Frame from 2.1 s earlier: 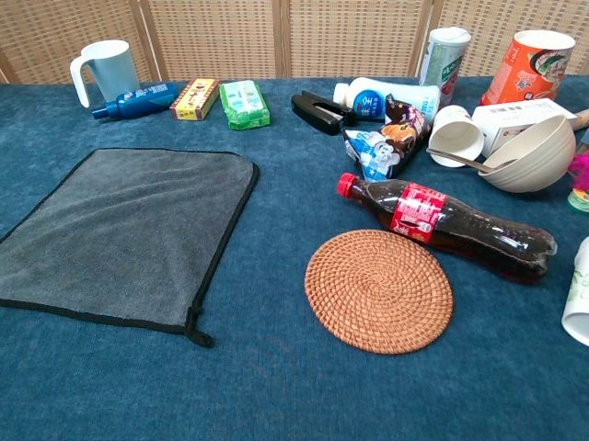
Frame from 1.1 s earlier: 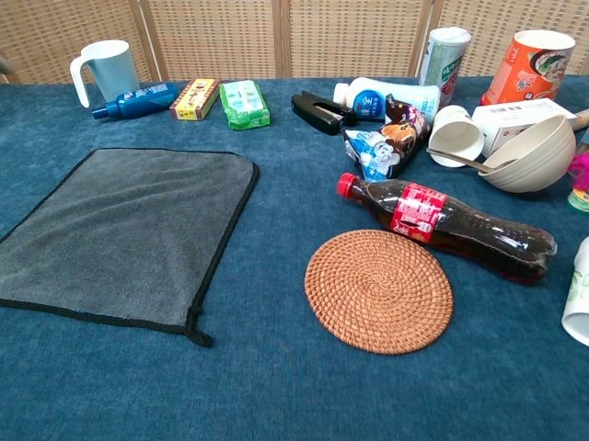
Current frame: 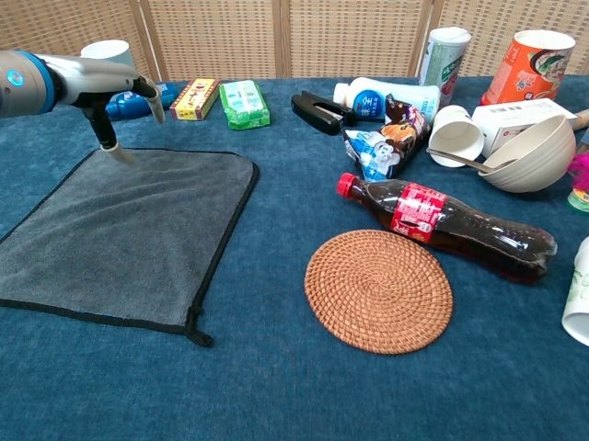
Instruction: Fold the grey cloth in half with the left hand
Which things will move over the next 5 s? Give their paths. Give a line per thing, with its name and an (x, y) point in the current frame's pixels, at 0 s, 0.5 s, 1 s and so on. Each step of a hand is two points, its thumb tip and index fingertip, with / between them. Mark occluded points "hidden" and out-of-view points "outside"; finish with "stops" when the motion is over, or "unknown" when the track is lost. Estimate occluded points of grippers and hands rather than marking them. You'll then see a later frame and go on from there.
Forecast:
five-fingered robot hand: (133, 162)/(162, 122) (146, 169)/(172, 133) (157, 174)/(181, 141) (154, 182)/(179, 149) (156, 186)/(181, 154) (156, 184)/(176, 154) (158, 174)/(170, 152) (170, 160)/(171, 152) (172, 160)/(172, 153) (155, 168)/(156, 161) (128, 184)/(129, 176)

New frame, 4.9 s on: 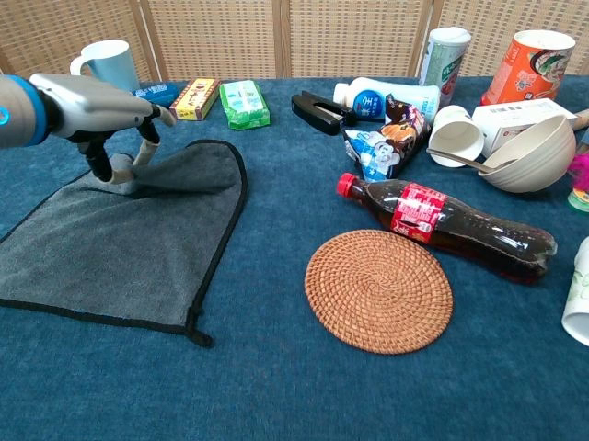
grey and blue cloth: (116, 239) (111, 245) (108, 252) (102, 263) (100, 266) stops
five-fingered robot hand: (133, 175)/(134, 168) (108, 216)/(109, 208) (91, 241)/(93, 232) (74, 264)/(77, 255) (63, 280)/(76, 269) (54, 289)/(89, 272) (43, 301)/(96, 273) (37, 303)/(88, 284) (48, 266)/(92, 252) (66, 212)/(105, 197) (82, 202)/(107, 193)

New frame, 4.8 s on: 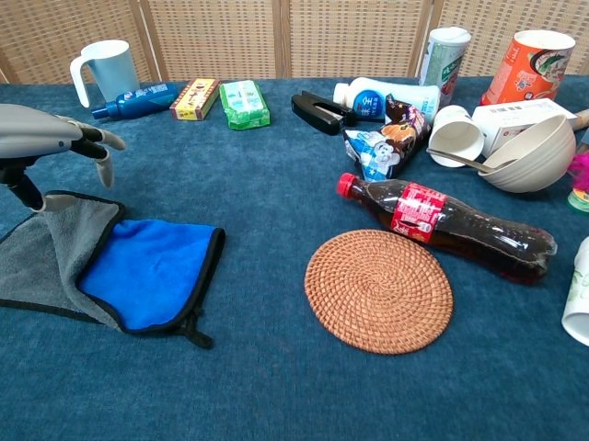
five-fingered robot hand: (75, 199)/(109, 187) (92, 207)/(105, 202) (98, 214)/(99, 213) (68, 225)/(70, 224) (21, 238)/(33, 231) (0, 246)/(26, 228) (0, 228)/(23, 205) (2, 210)/(46, 179) (3, 241)/(52, 204) (0, 235)/(14, 199) outside

